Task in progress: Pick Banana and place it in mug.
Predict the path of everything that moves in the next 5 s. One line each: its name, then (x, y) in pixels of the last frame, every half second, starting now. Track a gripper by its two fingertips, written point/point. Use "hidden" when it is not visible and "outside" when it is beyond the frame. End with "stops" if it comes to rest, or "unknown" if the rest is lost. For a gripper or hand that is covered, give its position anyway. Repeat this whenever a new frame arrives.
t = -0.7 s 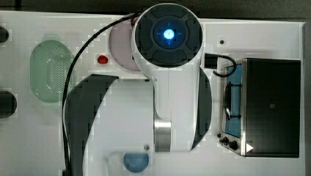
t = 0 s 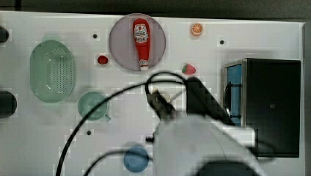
peeled yellow banana: (162, 99) hidden hidden hidden (163, 100) (164, 102) (165, 103) hidden hidden (96, 135) hidden
gripper: (185, 136)/(161, 105) (172, 116)/(154, 96) (168, 119)/(150, 106) (172, 109)/(155, 97) (170, 115)/(156, 105) (166, 104)/(157, 99) (170, 102)/(161, 96) (175, 104)/(163, 96) (167, 114)/(154, 105) (104, 125)/(92, 117) (80, 119)/(70, 111)

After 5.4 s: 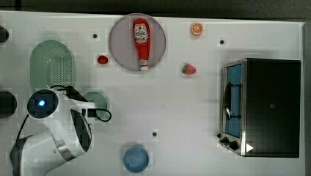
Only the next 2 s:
gripper: (85, 124)/(76, 116) (94, 120)/(85, 111) (99, 118)/(85, 102) (108, 117)/(93, 98) (103, 113)/(85, 86)

